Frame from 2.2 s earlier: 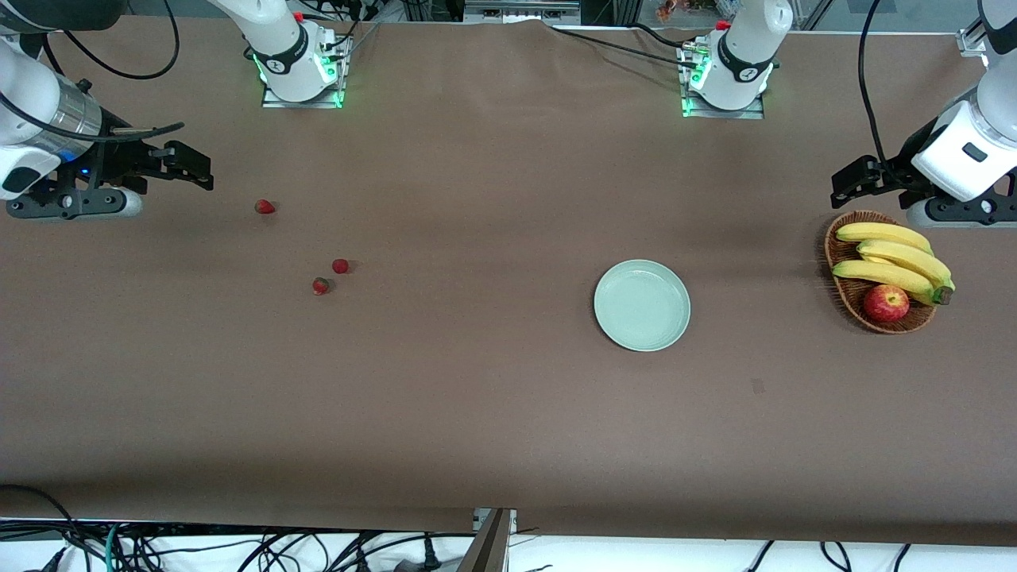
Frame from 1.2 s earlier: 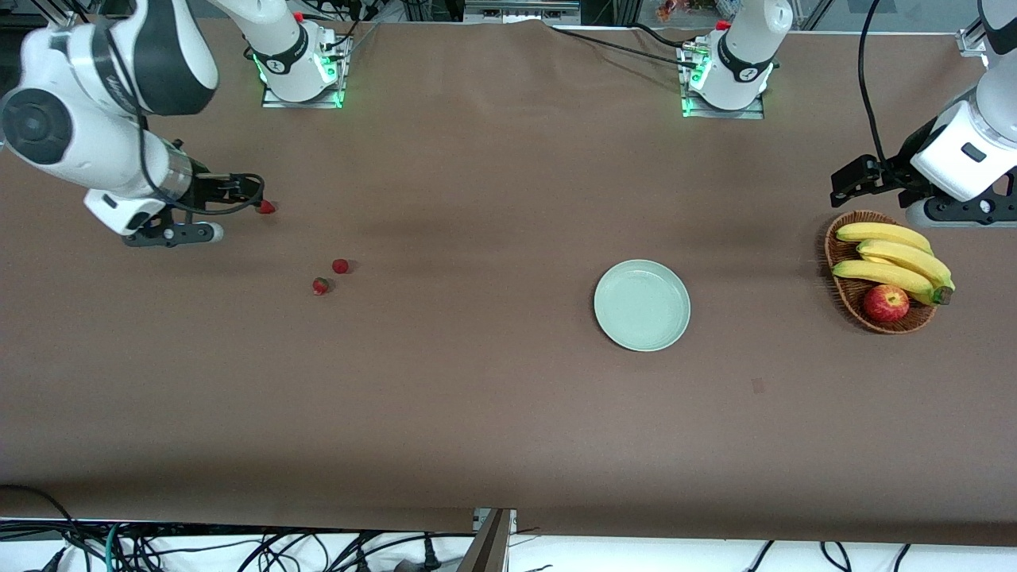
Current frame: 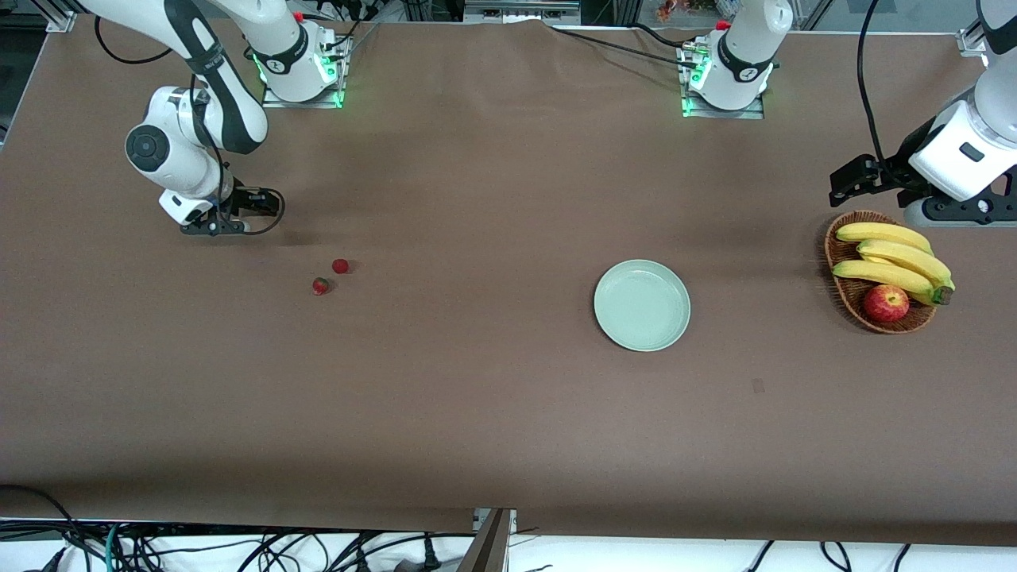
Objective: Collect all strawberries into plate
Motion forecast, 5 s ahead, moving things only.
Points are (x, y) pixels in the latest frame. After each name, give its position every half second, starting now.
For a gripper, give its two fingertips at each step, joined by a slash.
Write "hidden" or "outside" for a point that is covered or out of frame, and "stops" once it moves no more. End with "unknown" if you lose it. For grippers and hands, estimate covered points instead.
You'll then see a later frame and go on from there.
red strawberry: hidden hidden hidden (264, 214) (394, 251) (531, 254) (580, 253) (563, 269) (547, 289) stops
robot's left gripper: (834, 200)/(896, 200) (833, 200)/(896, 200) (825, 199)/(887, 200) (820, 197)/(882, 199) (819, 196)/(881, 199) (818, 196)/(881, 198) (818, 196)/(881, 198) (818, 196)/(881, 198) (814, 195)/(875, 198) (768, 209)/(823, 215) (623, 285)/(669, 299)
robot's right gripper: (237, 213)/(272, 212) (243, 211)/(272, 211) (250, 207)/(269, 208) (257, 220)/(272, 220) (377, 253)/(394, 254) (538, 255)/(553, 262) (579, 249)/(592, 256) (551, 274)/(565, 280) (505, 278)/(537, 292) (376, 287)/(421, 296) (317, 267)/(357, 273)

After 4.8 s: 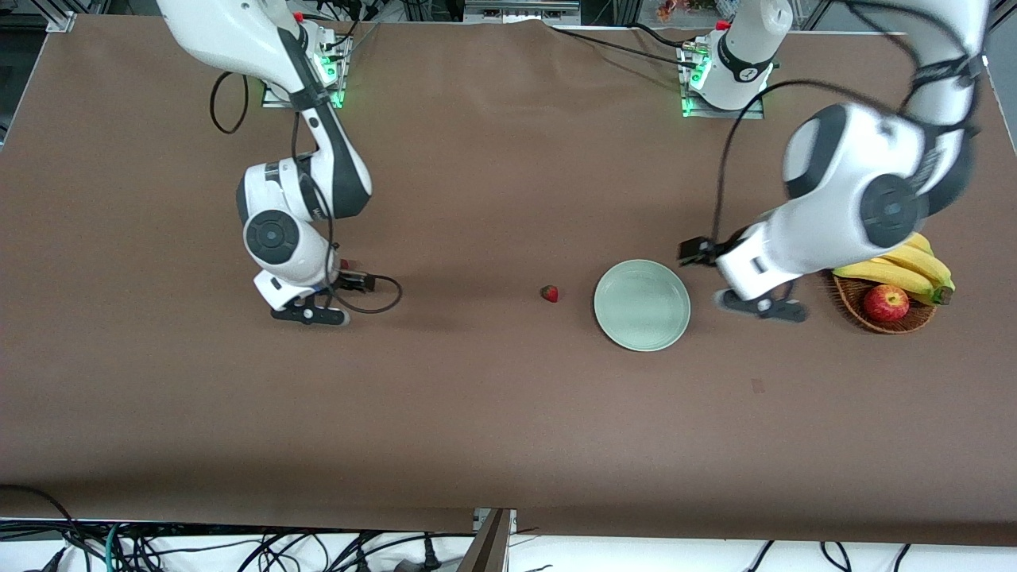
red strawberry: (550, 294) (550, 294) hidden hidden hidden hidden hidden hidden hidden hidden (645, 327)
red strawberry: (340, 265) hidden hidden (359, 272) (433, 282) (506, 292) (550, 310) (562, 336) (568, 354) (565, 363) (563, 372)
robot's left gripper: (687, 259)/(736, 269) (565, 300)/(606, 316) (528, 285)/(566, 302) (539, 289)/(553, 295) (571, 288)/(587, 292) (655, 303)/(669, 311) (648, 311)/(665, 323) (641, 304)/(676, 330) (624, 306)/(661, 332) (569, 341)/(607, 365) (550, 360)/(582, 381)
robot's right gripper: (320, 284)/(363, 289) (322, 262)/(359, 267) (331, 263)/(350, 266) (340, 271)/(354, 273) (385, 280)/(400, 283) (486, 288)/(499, 294) (562, 290)/(573, 298) (531, 292)/(559, 306) (432, 310)/(474, 319) (329, 331)/(373, 330) (288, 294)/(328, 294)

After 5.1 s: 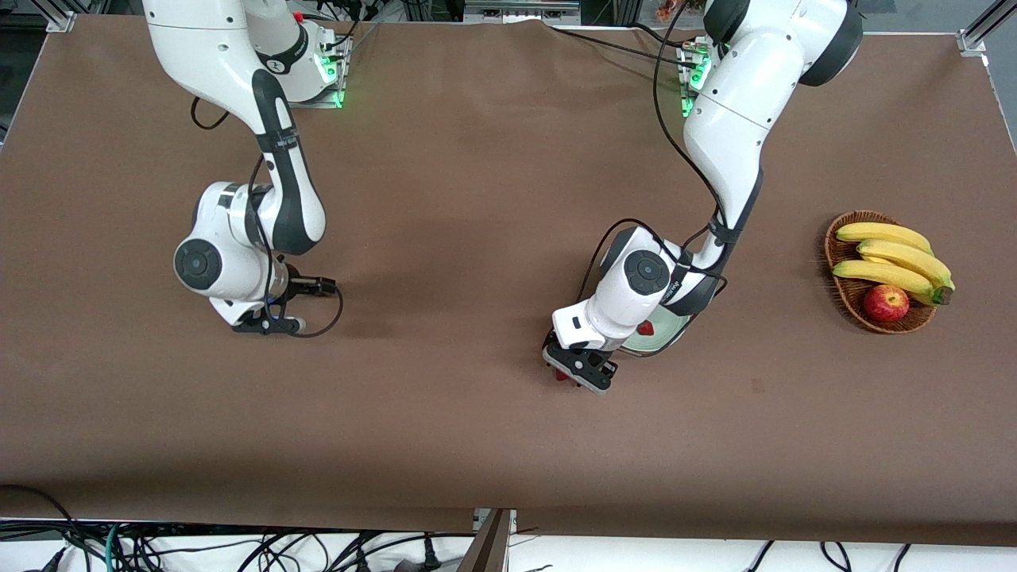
red strawberry: (563, 373) (564, 373) hidden hidden hidden (613, 294) (618, 295) hidden (618, 296) stops
red strawberry: hidden (321, 286) (322, 287) (337, 290) (416, 293) (511, 295) (544, 301) (543, 302) hidden hidden hidden
robot's left gripper: (551, 362)/(579, 381) (561, 368)/(573, 376) (625, 318)/(638, 326) (649, 301)/(661, 308) (640, 297)/(666, 312) (645, 296)/(685, 316) (645, 296)/(684, 317) (594, 295)/(639, 307) (514, 300)/(557, 303) (523, 301)/(554, 303) (546, 298)/(560, 298)
robot's right gripper: (289, 289)/(328, 289) (308, 278)/(334, 278) (312, 283)/(336, 284) (323, 288)/(337, 287) (433, 281)/(448, 284) (536, 291)/(548, 297) (492, 286)/(524, 302) (335, 276)/(382, 284) (244, 206)/(299, 208) (210, 176)/(268, 176) (202, 199)/(260, 200)

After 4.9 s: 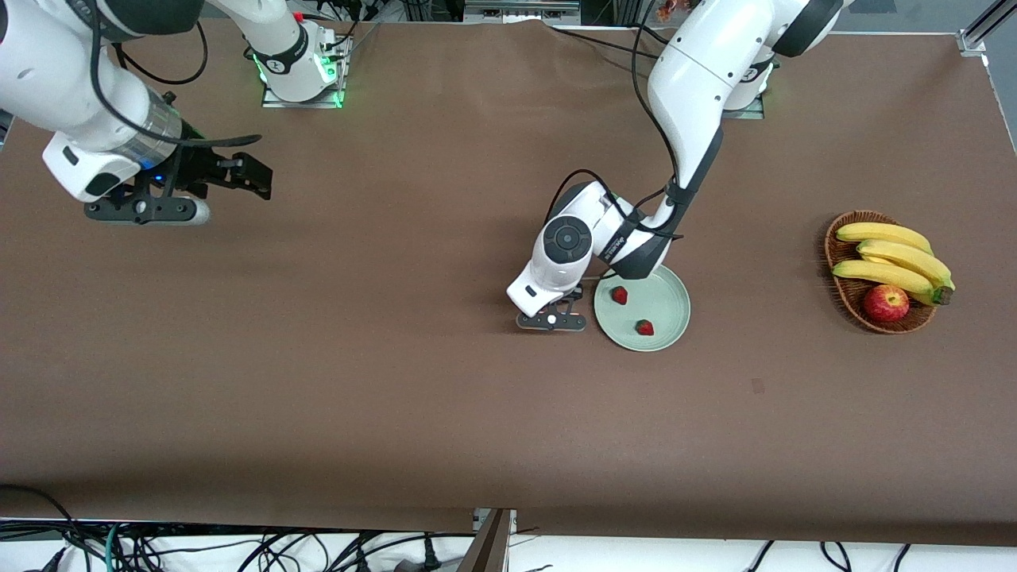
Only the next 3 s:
robot's left gripper: (535, 300)/(549, 301) (603, 289)/(618, 289) (642, 287)/(657, 288) (639, 293)/(666, 297) (664, 297)/(715, 302) (743, 270)/(806, 269) (809, 230)/(872, 225)
robot's right gripper: (208, 193)/(267, 194) (197, 198)/(255, 197) (172, 193)/(231, 193) (151, 195)/(213, 196) (138, 202)/(199, 206) stops

